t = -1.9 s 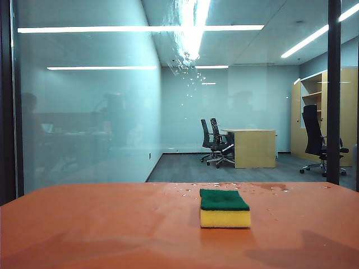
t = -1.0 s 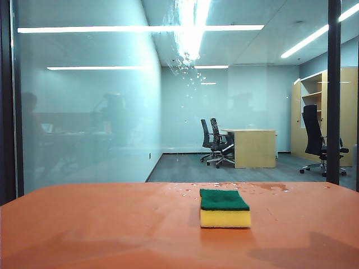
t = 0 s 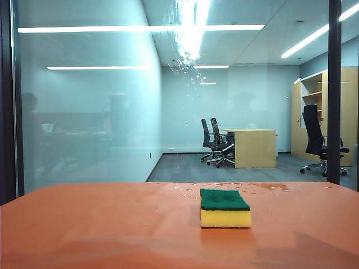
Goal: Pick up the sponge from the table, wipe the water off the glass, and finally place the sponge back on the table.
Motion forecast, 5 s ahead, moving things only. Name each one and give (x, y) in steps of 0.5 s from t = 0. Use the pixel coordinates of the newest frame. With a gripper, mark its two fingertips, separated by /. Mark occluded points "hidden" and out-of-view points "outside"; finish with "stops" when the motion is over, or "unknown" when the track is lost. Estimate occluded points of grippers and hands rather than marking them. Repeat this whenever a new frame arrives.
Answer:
green and yellow sponge: (225, 208) (225, 208) (225, 208) (225, 208) (225, 208) (225, 208) (225, 208) (223, 206) (225, 193) (228, 150) (232, 107)
robot's left gripper: outside outside/(3, 112) outside/(6, 115) outside/(6, 118) outside/(6, 120) stops
robot's right gripper: outside outside (335, 56)/(352, 68) (257, 113)/(292, 141) (226, 164)/(260, 192) (214, 195)/(244, 215) (218, 203)/(239, 215) (226, 207)/(227, 208) (222, 190)/(223, 191) (232, 144)/(233, 144) (233, 101)/(233, 101)

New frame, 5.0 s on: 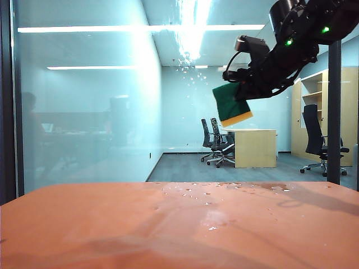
green and yellow sponge: (232, 104) (237, 75) (225, 64) (215, 65) (205, 72) (201, 97) (200, 100) (191, 62) (186, 55) (185, 85) (192, 112)
robot's right gripper: (234, 99)/(234, 99) (239, 70)/(240, 70) (227, 60)/(227, 60) (216, 57)/(217, 57) (208, 70)/(208, 69) (204, 106)/(204, 106) (203, 110)/(204, 110) (196, 65)/(197, 65) (189, 48)/(189, 48) (189, 89)/(189, 89) (193, 109)/(194, 109)

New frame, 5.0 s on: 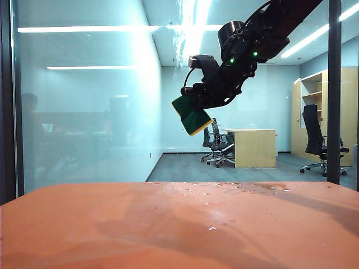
green and yellow sponge: (192, 114) (204, 63) (210, 48) (202, 90) (207, 114) (214, 58) (232, 30) (289, 19) (312, 49) (315, 96) (296, 132)
robot's right gripper: (193, 109)/(194, 109) (202, 61)/(202, 61) (211, 37)/(212, 37) (205, 85)/(206, 85) (209, 115)/(209, 115) (213, 48)/(214, 48) (232, 18)/(233, 18) (289, 7)/(290, 7) (319, 34)/(320, 34) (322, 90)/(323, 90) (296, 116)/(297, 117)

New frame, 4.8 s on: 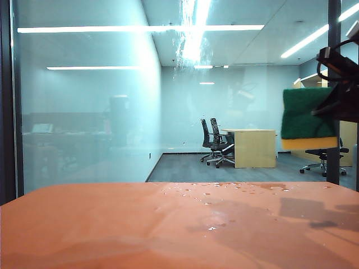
green and yellow sponge: (310, 119) (269, 159) (240, 194) (229, 214) (227, 219) stops
robot's right gripper: (313, 108)/(314, 109) (277, 154)/(278, 155) (245, 181)/(246, 182) (235, 176)/(252, 198) (280, 137)/(281, 138) (319, 102)/(319, 102) (356, 70)/(356, 70) outside outside outside outside

